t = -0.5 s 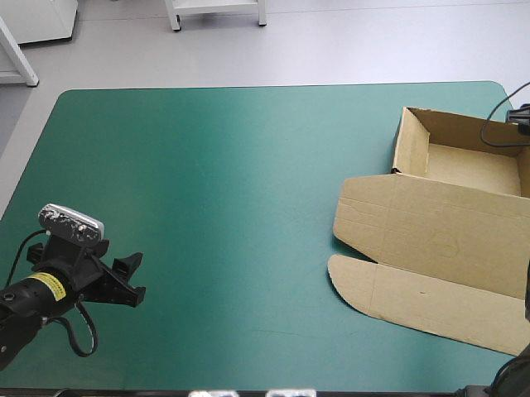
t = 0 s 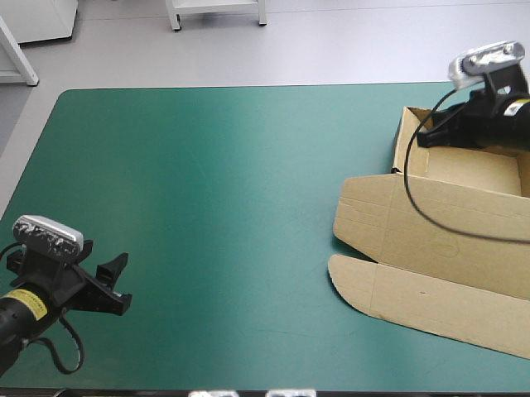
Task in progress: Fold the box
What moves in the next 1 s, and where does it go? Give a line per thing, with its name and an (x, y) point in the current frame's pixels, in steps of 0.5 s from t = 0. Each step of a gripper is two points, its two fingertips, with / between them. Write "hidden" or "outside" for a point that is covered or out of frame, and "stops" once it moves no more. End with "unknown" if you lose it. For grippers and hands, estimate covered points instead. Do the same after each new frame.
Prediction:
left gripper: (90, 241)/(126, 255) (77, 297)/(106, 308) (90, 315)/(117, 326)
right gripper: (454, 117)/(458, 112) (441, 269)/(447, 266) (434, 313)/(440, 311)

